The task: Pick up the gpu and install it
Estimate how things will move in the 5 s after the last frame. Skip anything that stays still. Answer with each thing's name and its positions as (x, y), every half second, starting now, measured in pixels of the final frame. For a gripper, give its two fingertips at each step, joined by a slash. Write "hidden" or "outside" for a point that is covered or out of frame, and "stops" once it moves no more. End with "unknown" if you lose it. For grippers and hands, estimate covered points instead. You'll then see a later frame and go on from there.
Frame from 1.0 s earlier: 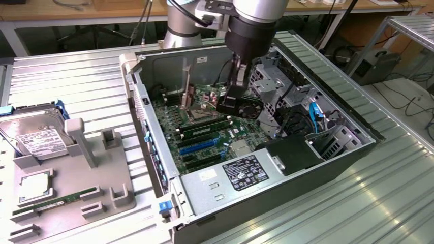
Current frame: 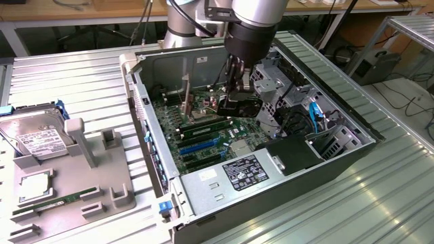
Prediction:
graphics card with black fan: (224, 105) (223, 105) (222, 106) (220, 106) (217, 109) (214, 111) (211, 116) (208, 119) (206, 122) (204, 125) (201, 127)
gripper: (228, 100)/(229, 106) (228, 101)/(229, 107) (228, 102)/(230, 107) (225, 103)/(227, 108) (221, 105)/(223, 111) (219, 107)/(222, 113) (216, 111)/(219, 117) (210, 116)/(213, 122) (206, 120)/(209, 126) (205, 122)/(208, 128) (204, 123)/(207, 129)

